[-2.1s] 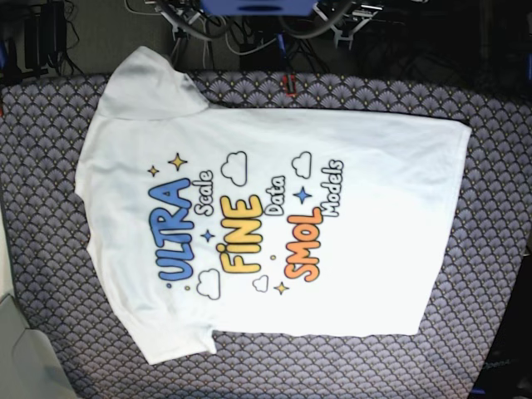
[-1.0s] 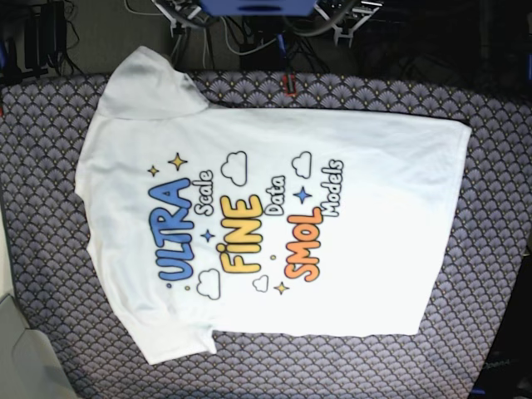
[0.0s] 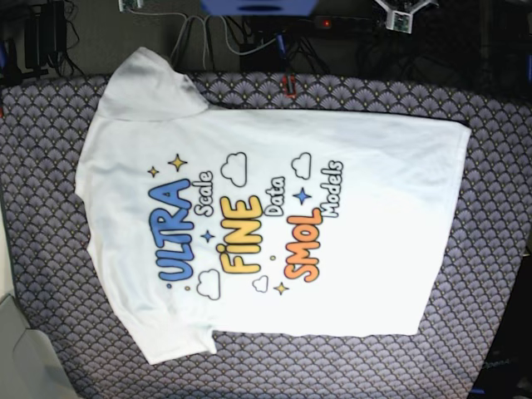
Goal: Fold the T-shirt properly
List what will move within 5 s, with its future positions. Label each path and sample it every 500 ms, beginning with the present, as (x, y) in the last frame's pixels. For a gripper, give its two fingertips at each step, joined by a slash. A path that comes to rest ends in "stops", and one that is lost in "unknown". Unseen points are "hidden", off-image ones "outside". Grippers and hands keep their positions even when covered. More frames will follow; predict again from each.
robot's left gripper: (375, 26)/(375, 26) (426, 79)/(419, 78) (439, 96)/(415, 95) (436, 100)/(413, 99) (457, 109)/(434, 110) (465, 108)/(443, 110) (488, 123)/(468, 128) (485, 130)/(467, 137) (473, 138)/(454, 144) (468, 136)/(455, 140) (462, 139)/(461, 139)
robot's right gripper: outside (110, 64)/(100, 65) (134, 110)/(114, 112) (111, 113)/(92, 115) (120, 98)/(102, 100) (120, 104)/(109, 105) (116, 108)/(114, 108) (116, 108)/(114, 108) (116, 108)/(114, 108) (116, 108)/(114, 108) (111, 108)/(109, 108)

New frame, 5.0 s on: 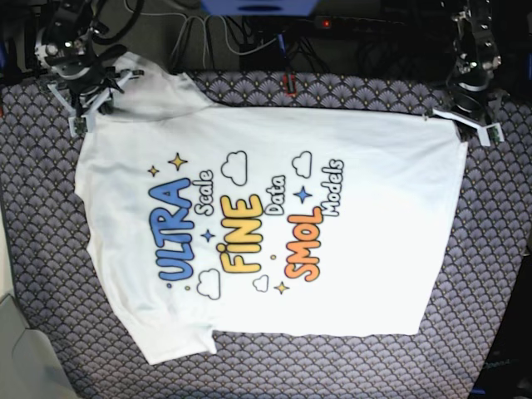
white printed T-shirt: (257, 214) (253, 229) (252, 253) (254, 261) (254, 265) stops
robot's left gripper: (462, 139)/(461, 139) (463, 185)/(462, 185) (452, 237)/(450, 237) (449, 246)/(448, 246) (453, 254)/(452, 255) (456, 269)/(455, 270) (455, 270)/(454, 271) (473, 251)/(439, 259) (465, 230)/(431, 238) (461, 215)/(428, 223) (450, 217)/(436, 220)
robot's right gripper: (111, 108)/(109, 108) (94, 152)/(92, 153) (102, 194)/(100, 194) (100, 231)/(99, 231) (109, 243)/(108, 244) (111, 259)/(109, 259) (113, 257)/(112, 258) (115, 244)/(94, 254) (117, 219)/(95, 230) (116, 215)/(94, 226) (103, 217)/(81, 226)

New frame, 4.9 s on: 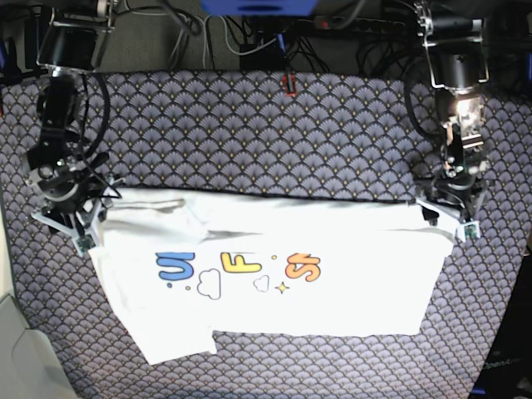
white printed T-shirt: (256, 266) (257, 265) (258, 264) (259, 260) (260, 255) (260, 220) (263, 194) (263, 188) stops
robot's left gripper: (457, 215)/(431, 222) (445, 218)/(442, 219) (445, 218)/(443, 218) (445, 217)/(443, 218) (447, 205)/(444, 206) (462, 173)/(459, 173) (465, 138)/(463, 139) (464, 129)/(462, 130) (468, 129)/(458, 130) (480, 130)/(452, 132) (503, 223)/(474, 230)
robot's right gripper: (103, 217)/(81, 226) (92, 208)/(69, 217) (103, 189)/(82, 197) (92, 195)/(89, 196) (92, 178)/(90, 179) (81, 138)/(79, 139) (82, 115)/(80, 116) (80, 106)/(78, 107) (82, 103)/(74, 108) (53, 109)/(32, 121) (55, 190)/(35, 203)

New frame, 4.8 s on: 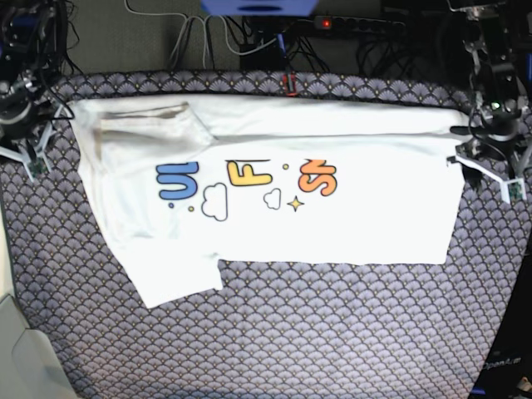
robot's left gripper: (503, 182)/(474, 188) (473, 252)/(443, 257) (470, 268)/(442, 275) (467, 266)/(440, 273) (467, 266)/(440, 273) (466, 259)/(439, 266) (456, 255)/(430, 261) (450, 255)/(424, 260) (437, 254)/(435, 254) stops
robot's right gripper: (48, 147)/(27, 158) (81, 228)/(62, 239) (117, 242)/(99, 251) (120, 243)/(105, 250) (120, 236)/(108, 242) (119, 238)/(117, 239) (123, 237)/(122, 238) (124, 238)/(122, 238) (124, 238)/(122, 238) (124, 238)/(122, 239) (112, 241)/(111, 242)

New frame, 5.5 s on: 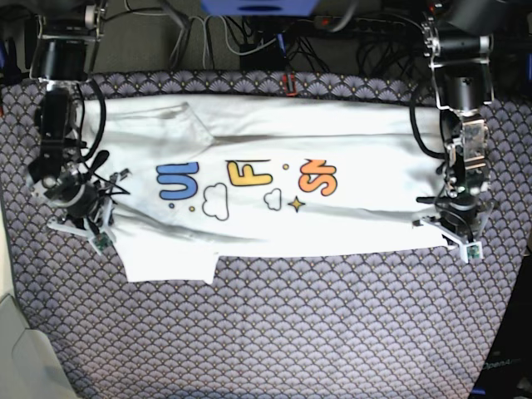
white printed T-shirt: (262, 180) (263, 172) (264, 163) (267, 152) (268, 148) (267, 146) stops
robot's left gripper: (449, 243)/(448, 243) (451, 241)/(450, 241) (469, 223)/(468, 223) (470, 202)/(469, 202) (478, 186)/(477, 187) (483, 190)/(482, 190) (473, 199)/(472, 199) (477, 187)/(467, 188) (477, 181)/(458, 182) stops
robot's right gripper: (111, 221)/(109, 222) (100, 214)/(98, 215) (98, 193)/(97, 194) (100, 176)/(99, 177) (98, 169)/(97, 170) (95, 160)/(94, 161) (97, 147)/(96, 149) (98, 139)/(97, 140) (103, 134)/(86, 148) (93, 170)/(74, 184) (81, 154)/(62, 167)

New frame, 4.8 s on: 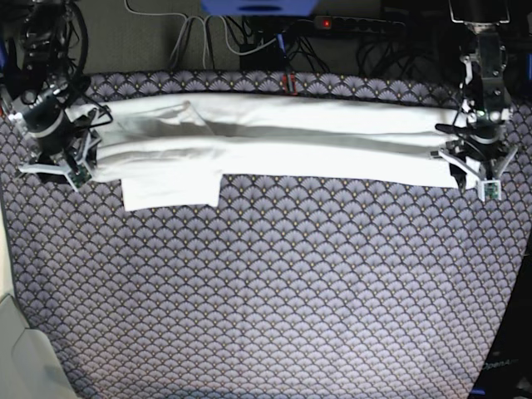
robot's left gripper: (479, 186)/(459, 187) (478, 180)/(458, 181) (491, 176)/(466, 178) (484, 162)/(459, 165) (483, 152)/(458, 154) (483, 152)/(458, 155) (484, 148)/(460, 150) (485, 150)/(460, 152) (484, 150)/(460, 152) (484, 149)/(459, 151) (474, 152)/(449, 153)
robot's right gripper: (92, 166)/(73, 180) (74, 147)/(54, 159) (102, 223)/(81, 236) (130, 202)/(111, 212) (140, 194)/(122, 201) (137, 194)/(127, 198) (126, 197)/(125, 198) (107, 178)/(105, 179) (109, 142)/(108, 143) (122, 137)/(121, 138) (123, 134)/(122, 135)

